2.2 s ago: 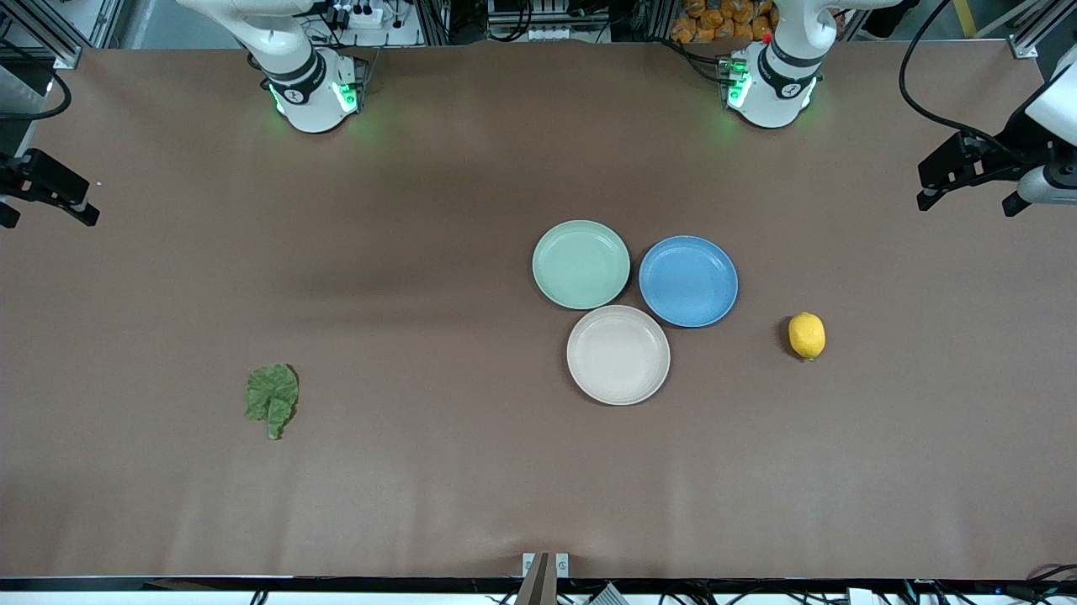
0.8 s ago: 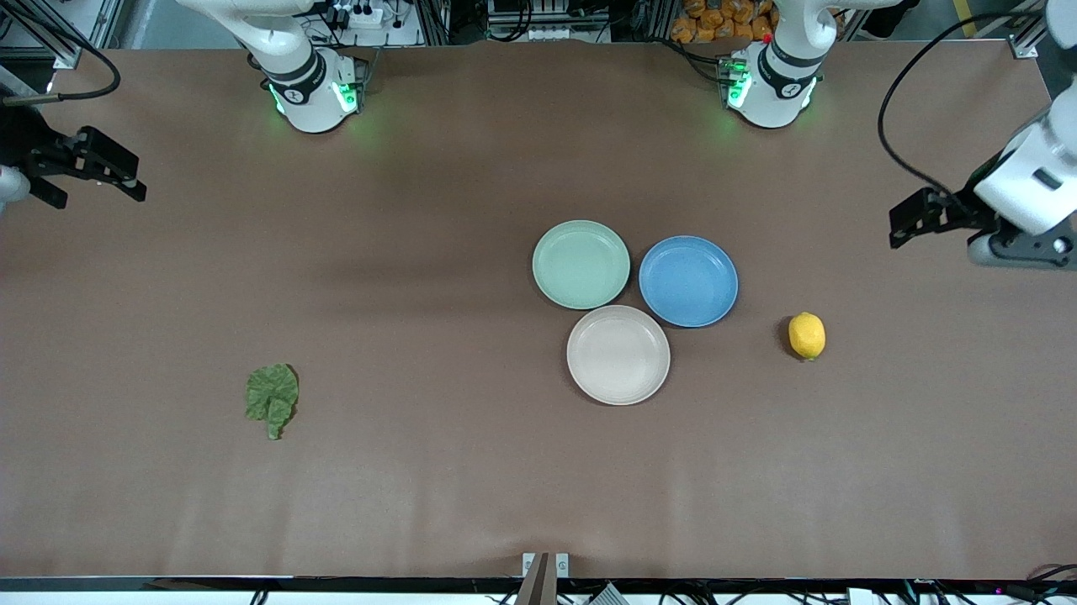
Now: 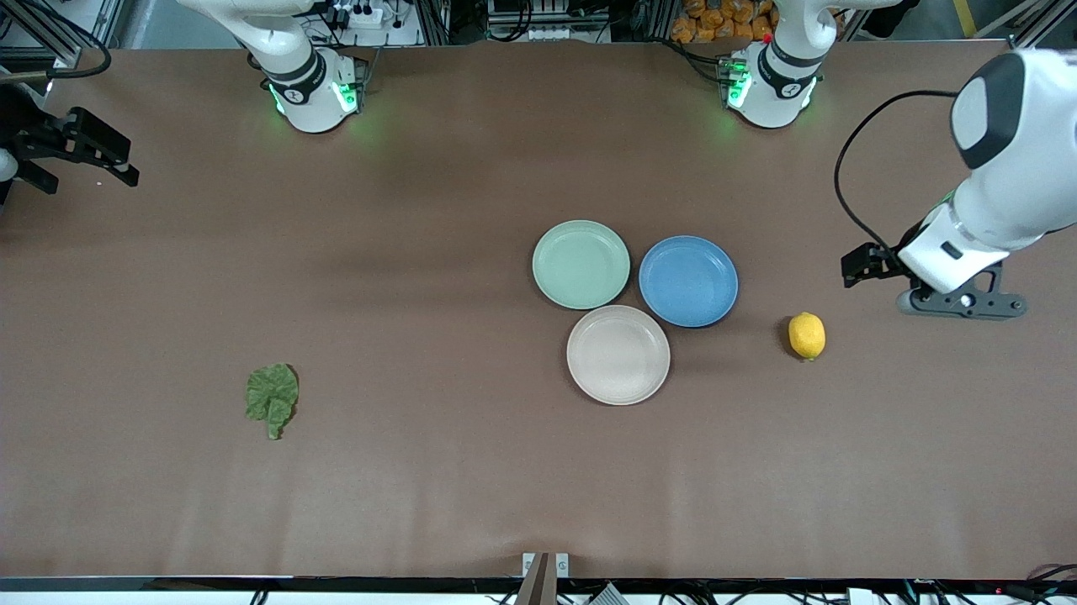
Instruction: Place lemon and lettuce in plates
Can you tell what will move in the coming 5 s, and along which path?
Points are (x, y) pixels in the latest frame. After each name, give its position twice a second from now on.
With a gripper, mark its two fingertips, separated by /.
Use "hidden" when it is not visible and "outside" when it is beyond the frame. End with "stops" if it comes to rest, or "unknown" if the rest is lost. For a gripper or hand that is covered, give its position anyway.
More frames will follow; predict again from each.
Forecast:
yellow lemon: (808, 336) (808, 336) (808, 336) (808, 336) (808, 336) (808, 336) (808, 336) (808, 336) (809, 354) (806, 369) (803, 378)
left gripper: (133, 181)/(52, 188) (138, 183)/(57, 190) (142, 195)/(62, 202) (185, 255)/(119, 261) (238, 314)/(182, 320) (271, 364)/(229, 370) (276, 387)/(242, 391) (283, 402)/(251, 403) stops
right gripper: (846, 284)/(905, 286) (824, 310)/(871, 311) (813, 326)/(853, 328) (815, 329)/(850, 331) (796, 329)/(833, 334) (783, 330)/(821, 337) (781, 332)/(819, 339) (781, 335)/(818, 341) (784, 352)/(820, 359) (784, 367)/(819, 374) (781, 378)/(816, 383)

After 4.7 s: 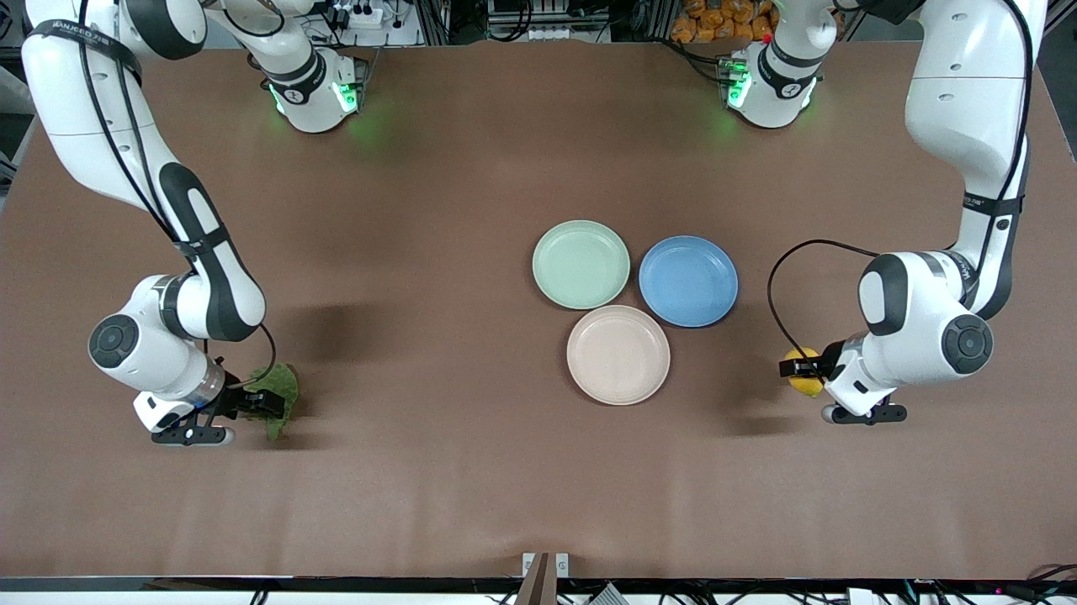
yellow lemon: (804, 371) (802, 381) (793, 391) (779, 399) (759, 398) (744, 397) (742, 399) (740, 400) (716, 395) (663, 379) (621, 366)
green lettuce leaf: (273, 398) (273, 398) (269, 401) (257, 394) (307, 363) (405, 322) (499, 286) (567, 261) (584, 257) stops
left gripper: (283, 405)/(252, 407) (286, 406)/(256, 408) (281, 409)/(254, 410) (269, 402)/(242, 402) (324, 373)/(296, 373) (427, 337)/(397, 335) (521, 300)/(493, 298) (591, 264)/(564, 265) (616, 257)/(581, 258) (557, 266)/(509, 265) (447, 275)/(381, 273)
right gripper: (783, 370)/(818, 376) (780, 382)/(815, 386) (772, 395)/(807, 396) (757, 403)/(793, 403) (739, 402)/(774, 401) (722, 404)/(758, 401) (720, 407)/(755, 403) (718, 407)/(753, 403) (694, 402)/(729, 398) (640, 385)/(676, 383) (600, 373)/(639, 372)

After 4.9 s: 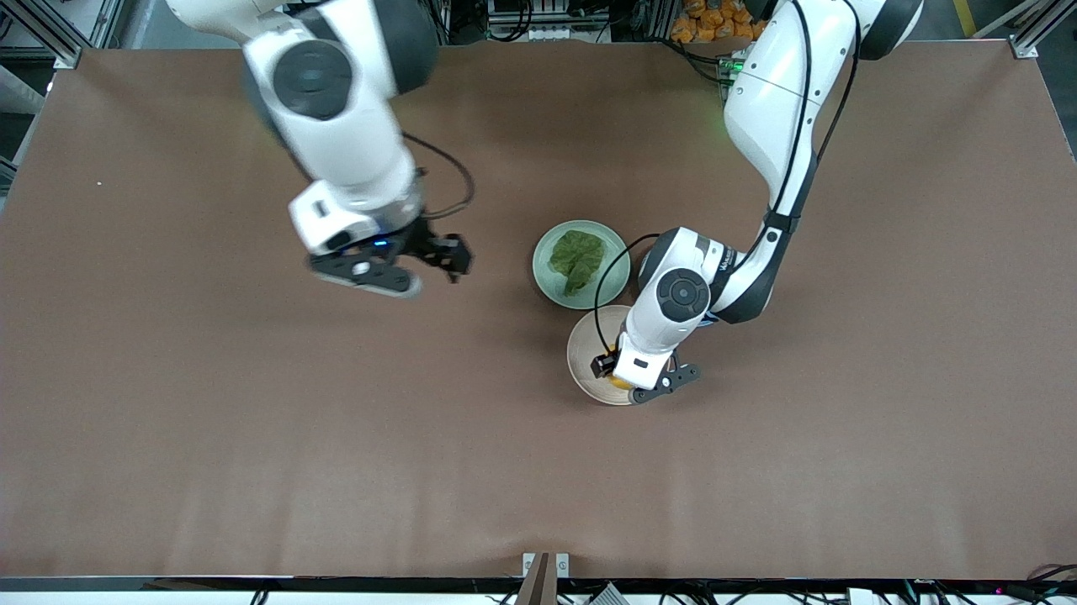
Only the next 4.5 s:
left gripper: (463, 274)/(399, 272) (316, 282)/(240, 277) (196, 281)/(116, 275) (97, 271)/(15, 266) (77, 243)/(0, 234) (72, 234)/(0, 226) (67, 225)/(0, 218) (64, 221)/(0, 214) (67, 220)/(2, 214) (85, 220)/(8, 219)
right gripper: (596, 370)/(634, 370) (637, 399)/(674, 394) (711, 414)/(750, 405) (771, 414)/(813, 404) (803, 370)/(851, 360) (810, 342)/(863, 332) (817, 315)/(874, 305) (847, 295)/(910, 287) (886, 271)/(956, 269) (903, 223)/(985, 228)

